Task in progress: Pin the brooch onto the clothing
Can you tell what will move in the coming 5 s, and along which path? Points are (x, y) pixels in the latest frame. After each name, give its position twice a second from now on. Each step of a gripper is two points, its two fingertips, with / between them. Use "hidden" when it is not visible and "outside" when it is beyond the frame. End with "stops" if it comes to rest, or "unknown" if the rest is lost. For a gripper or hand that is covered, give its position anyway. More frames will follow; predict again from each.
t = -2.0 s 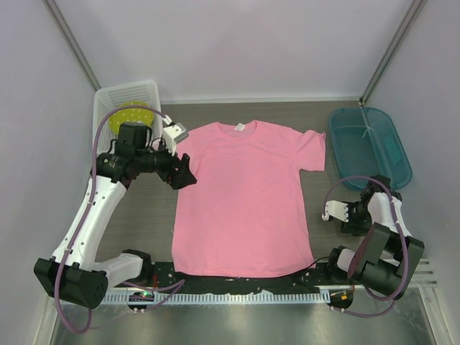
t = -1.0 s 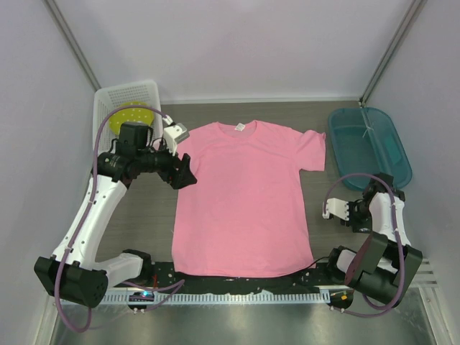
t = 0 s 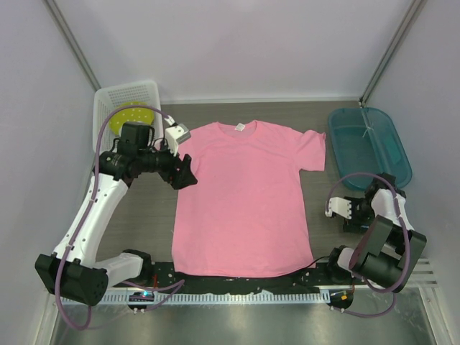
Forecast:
round white brooch: hidden hidden hidden hidden hidden hidden hidden hidden hidden (232, 201) (235, 181)
robot's left gripper: (185, 166)/(197, 181) (185, 165)/(197, 179) (185, 165)/(198, 180) (186, 166)/(198, 180) (188, 177)/(197, 198) (222, 197)/(219, 215) (242, 199)/(239, 215) (244, 212)/(241, 224) (244, 220)/(244, 221) (230, 204)/(230, 204) (232, 180)/(232, 181)
robot's right gripper: (363, 233)/(362, 215) (361, 233)/(361, 222) (360, 230)/(360, 218) (333, 212)/(332, 200) (289, 181)/(289, 172) (257, 212)/(255, 205) (247, 224)/(245, 217) (245, 225)/(243, 218) (244, 227)/(243, 220) (257, 192)/(263, 175) (250, 181)/(256, 170)

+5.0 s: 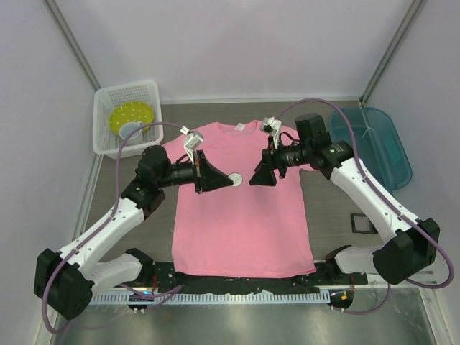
round white brooch: (235, 179) (231, 173) (231, 175) (231, 177) (231, 178) (231, 179) (231, 180) (231, 180) (232, 178) (234, 176) (243, 165)
robot's left gripper: (232, 180)/(232, 180) (228, 174)/(228, 174) (228, 175)/(228, 175) (228, 177)/(228, 177) (229, 179)/(229, 179) (226, 176)/(228, 181) (224, 173)/(228, 180) (230, 177)/(233, 182) (228, 175)/(231, 178) (214, 169)/(218, 175) (207, 163)/(210, 171)
robot's right gripper: (250, 182)/(255, 170) (244, 179)/(245, 172) (239, 182)/(239, 176) (238, 183)/(238, 178) (236, 182)/(236, 179) (236, 180)/(236, 180) (235, 182)/(235, 182) (234, 183)/(234, 183) (234, 181)/(234, 181) (238, 178)/(238, 178) (251, 164)/(251, 164)

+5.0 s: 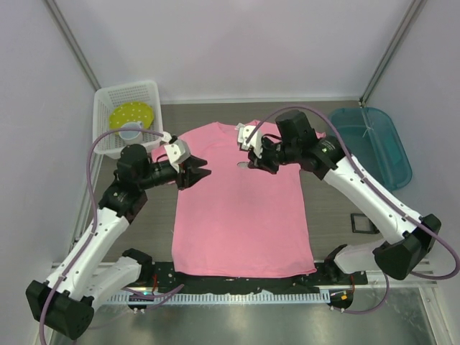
round white brooch: (243, 165) (245, 178) (233, 191) (233, 188) (231, 187) (231, 187) (223, 172) (213, 153) (209, 158) (210, 159) (213, 166)
robot's left gripper: (207, 163)/(211, 171) (216, 170)/(218, 178) (226, 182)/(228, 193) (226, 180)/(228, 193) (229, 186)/(230, 193) (229, 185)/(231, 191) (228, 182)/(228, 183) (211, 154)/(211, 155) (207, 159)/(208, 159) (208, 160)/(209, 161) (209, 160)/(210, 165)
robot's right gripper: (250, 164)/(250, 164) (251, 175)/(251, 175) (239, 189)/(239, 189) (239, 186)/(239, 186) (239, 185)/(239, 185) (238, 185)/(238, 185) (235, 187)/(235, 174) (228, 159)/(231, 147) (222, 154)/(222, 147) (218, 159)/(218, 152) (217, 159)/(217, 159)

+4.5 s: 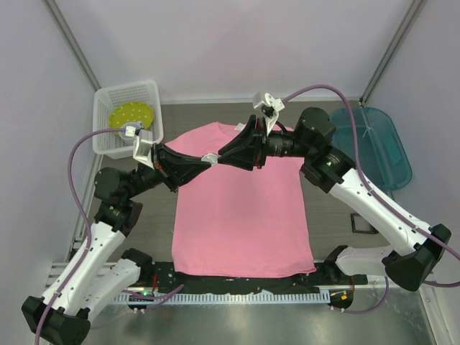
round white brooch: (210, 159) (213, 166) (215, 173) (215, 178) (216, 181) (216, 181) (216, 181) (216, 181) (213, 175) (206, 163) (202, 159)
robot's left gripper: (208, 160)/(209, 161) (209, 160)/(211, 166) (205, 172)/(207, 180) (208, 174)/(209, 182) (209, 176)/(210, 188) (209, 179)/(210, 190) (210, 176)/(211, 182) (210, 176)/(212, 182) (211, 177)/(211, 177) (202, 165)/(202, 165) (198, 160)/(198, 161)
robot's right gripper: (218, 159)/(218, 152) (217, 160)/(217, 160) (222, 170)/(222, 170) (221, 174)/(221, 174) (221, 177)/(221, 177) (221, 177)/(221, 177) (221, 177)/(221, 177) (221, 177)/(221, 177) (221, 177)/(221, 171) (218, 167)/(227, 150) (205, 157)/(219, 151)

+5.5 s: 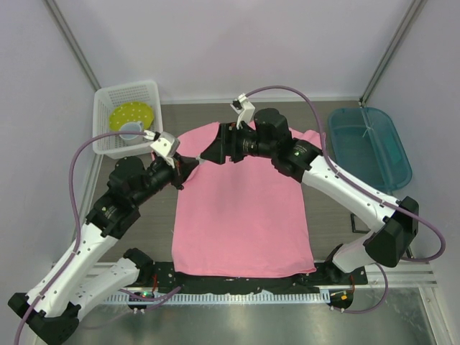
round white brooch: (201, 159) (201, 158) (201, 159) (202, 159) (204, 161) (205, 162) (206, 164) (207, 166) hidden hidden hidden
robot's left gripper: (198, 160)/(198, 160) (197, 160)/(197, 160) (198, 161)/(199, 161) (198, 162)/(198, 162) (200, 164)/(200, 164) (202, 165)/(202, 165) (203, 166)/(203, 166) (204, 167)/(204, 167) (203, 163)/(203, 163) (196, 158)/(196, 158) (193, 157)/(193, 157)
robot's right gripper: (202, 155)/(215, 151) (201, 162)/(212, 158) (200, 161)/(210, 159) (203, 162)/(208, 160) (207, 163)/(208, 163) (211, 164)/(211, 164) (212, 165)/(212, 165) (206, 165)/(214, 159) (224, 149)/(235, 138) (253, 144)/(264, 137) (243, 157)/(250, 152)

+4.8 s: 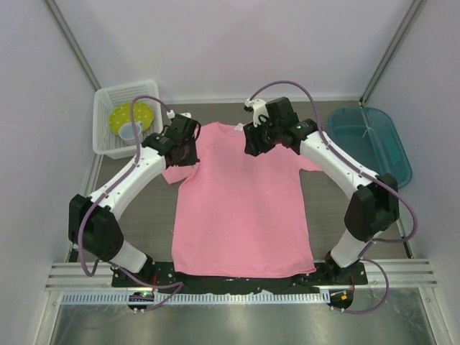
robot's left gripper: (192, 161)/(192, 161) (199, 157)/(199, 157) (195, 168)/(196, 168) (191, 173)/(191, 173) (192, 162)/(192, 162) (186, 155)/(186, 155) (183, 158)/(184, 158) (183, 160)/(183, 159) (185, 161)/(185, 161) (196, 153)/(196, 153) (201, 151)/(201, 151)
robot's right gripper: (247, 151)/(255, 146) (251, 186)/(257, 181) (279, 217)/(283, 210) (291, 226)/(294, 219) (259, 174)/(269, 161) (225, 136)/(238, 132) (206, 144)/(217, 142) (212, 149)/(221, 147) (217, 150)/(217, 150) (216, 148)/(216, 148) (217, 144)/(217, 144)

